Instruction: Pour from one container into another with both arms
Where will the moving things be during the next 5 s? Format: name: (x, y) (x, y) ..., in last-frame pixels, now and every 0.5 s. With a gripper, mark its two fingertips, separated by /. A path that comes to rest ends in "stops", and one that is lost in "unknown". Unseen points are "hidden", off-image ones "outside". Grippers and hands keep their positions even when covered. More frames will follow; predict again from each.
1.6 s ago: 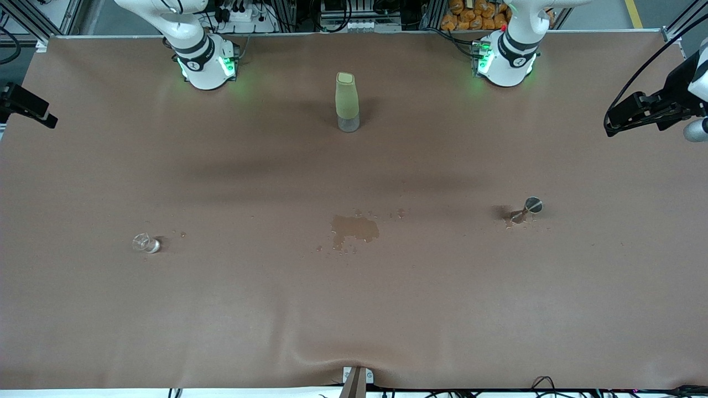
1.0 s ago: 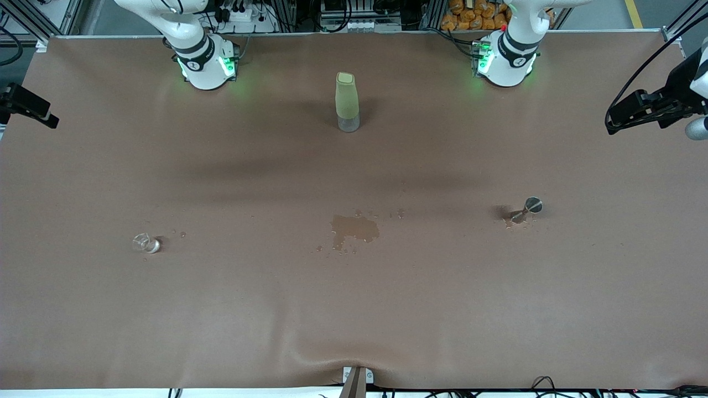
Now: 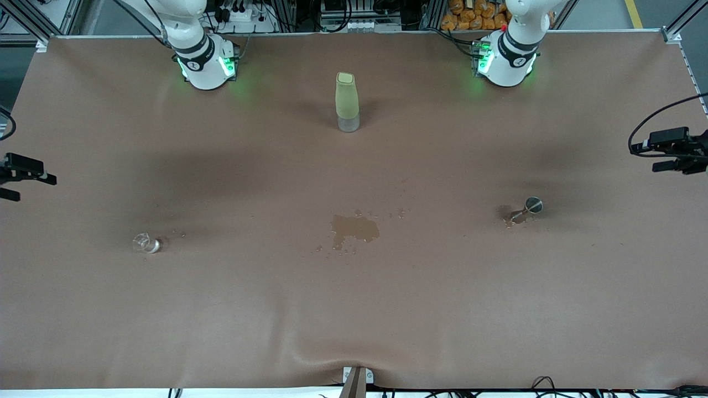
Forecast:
robot's left gripper: (631, 151)/(652, 167) (616, 158)/(621, 182) (582, 168)/(582, 197) (557, 178)/(556, 207) (540, 193)/(542, 218) (533, 197)/(535, 220) (524, 199)/(525, 221) (521, 200)/(522, 219) stops
robot's right gripper: (19, 196)/(53, 181) (59, 212)/(77, 189) (92, 226)/(101, 198) (109, 242)/(118, 212) (131, 242)/(140, 214) (134, 247)/(144, 220) (126, 250)/(139, 223) (131, 257)/(145, 231) (143, 261)/(156, 234) (152, 258)/(163, 231) (155, 257)/(166, 231)

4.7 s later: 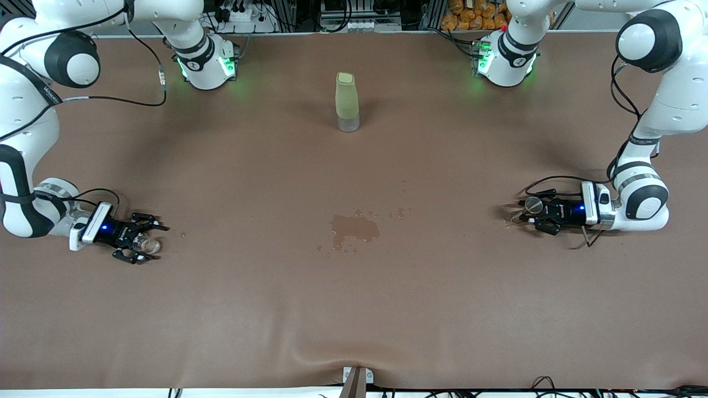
small clear glass cup: (146, 243) (148, 243) (149, 243) (152, 241) (153, 237) (153, 237) (163, 239) (181, 242) (199, 245) (239, 240) (274, 236)
metal jigger: (527, 210) (526, 210) (525, 210) (522, 211) (502, 213) (474, 215) (441, 218) (405, 222) (369, 225) (357, 226) (350, 227)
robot's left gripper: (519, 204)/(520, 218) (519, 205)/(519, 216) (519, 207)/(519, 213) (515, 209)/(515, 216) (496, 210)/(496, 216) (467, 210)/(466, 216) (439, 213)/(438, 220) (404, 215)/(403, 222) (362, 215)/(361, 223) (355, 222)/(354, 230) (345, 227)/(345, 234)
robot's right gripper: (153, 257)/(165, 230) (156, 258)/(167, 231) (157, 258)/(167, 231) (163, 254)/(170, 233) (168, 247)/(170, 241) (168, 246)/(170, 242) (169, 246)/(171, 241) (177, 250)/(178, 245) (220, 249)/(220, 243) (262, 236)/(261, 230) (297, 235)/(296, 229)

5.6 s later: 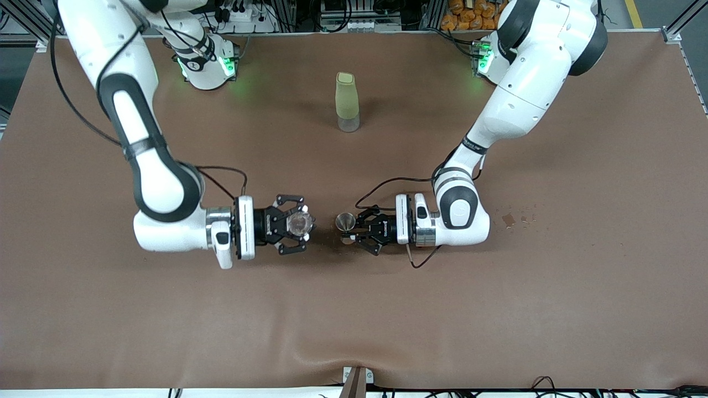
small clear glass cup: (300, 223) (318, 204) (335, 196) (345, 194) (345, 194) (346, 192) stops
robot's right gripper: (321, 226)/(321, 219) (341, 205)/(341, 199) (358, 197)/(358, 191) (367, 193)/(368, 187) (369, 191)/(369, 186) (369, 188)/(370, 183) (370, 186)/(370, 181) (370, 185)/(370, 181) (369, 184)/(370, 180) (369, 181)/(370, 178) (372, 177)/(373, 174)

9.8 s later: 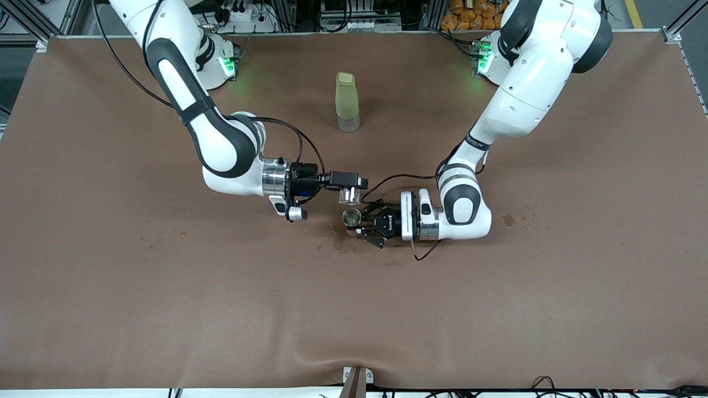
small clear glass cup: (348, 195) (340, 203) (300, 213) (249, 224) (198, 235) (172, 234) (169, 234) (166, 233) stops
metal jigger: (351, 224) (370, 225) (410, 221) (458, 215) (505, 209) (517, 207) stops
robot's left gripper: (347, 220)/(346, 228) (361, 223)/(360, 230) (403, 222)/(402, 228) (464, 211)/(463, 217) (498, 206)/(497, 212) (510, 204)/(509, 211) (511, 204)/(510, 210) (510, 201)/(509, 212) (527, 191)/(522, 219) (559, 189)/(553, 218) (590, 192)/(587, 219)
robot's right gripper: (374, 184)/(375, 183) (364, 194)/(365, 191) (327, 220)/(329, 215) (276, 234)/(277, 228) (217, 238)/(217, 232) (191, 238)/(191, 233) (181, 239)/(182, 233) (176, 248)/(179, 221) (166, 252)/(170, 223) (152, 249)/(153, 218) (143, 253)/(144, 220)

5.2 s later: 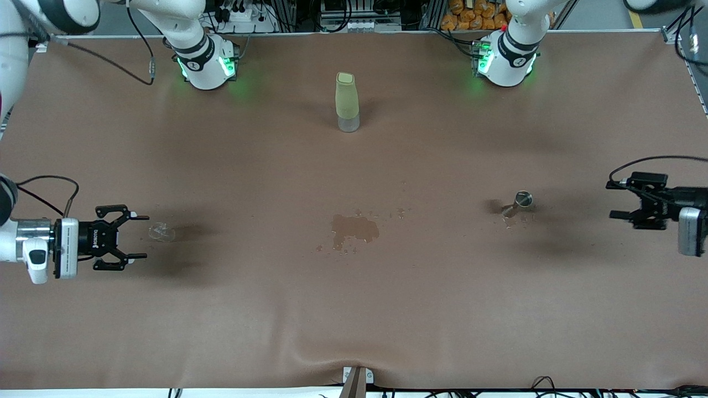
robot's left gripper: (606, 186)/(610, 213) (584, 175)/(608, 194) (546, 172)/(585, 181) (560, 165)/(602, 170) (570, 162)/(615, 165) (598, 146)/(644, 146) (603, 138)/(648, 137) (607, 134)/(653, 133) (608, 131)/(655, 128) (603, 128)/(648, 122) (601, 126)/(646, 119)
robot's right gripper: (146, 254)/(148, 219) (137, 241)/(149, 205) (108, 200)/(135, 169) (70, 175)/(108, 159) (21, 128)/(67, 131) (14, 116)/(58, 121) (17, 118)/(61, 121) stops

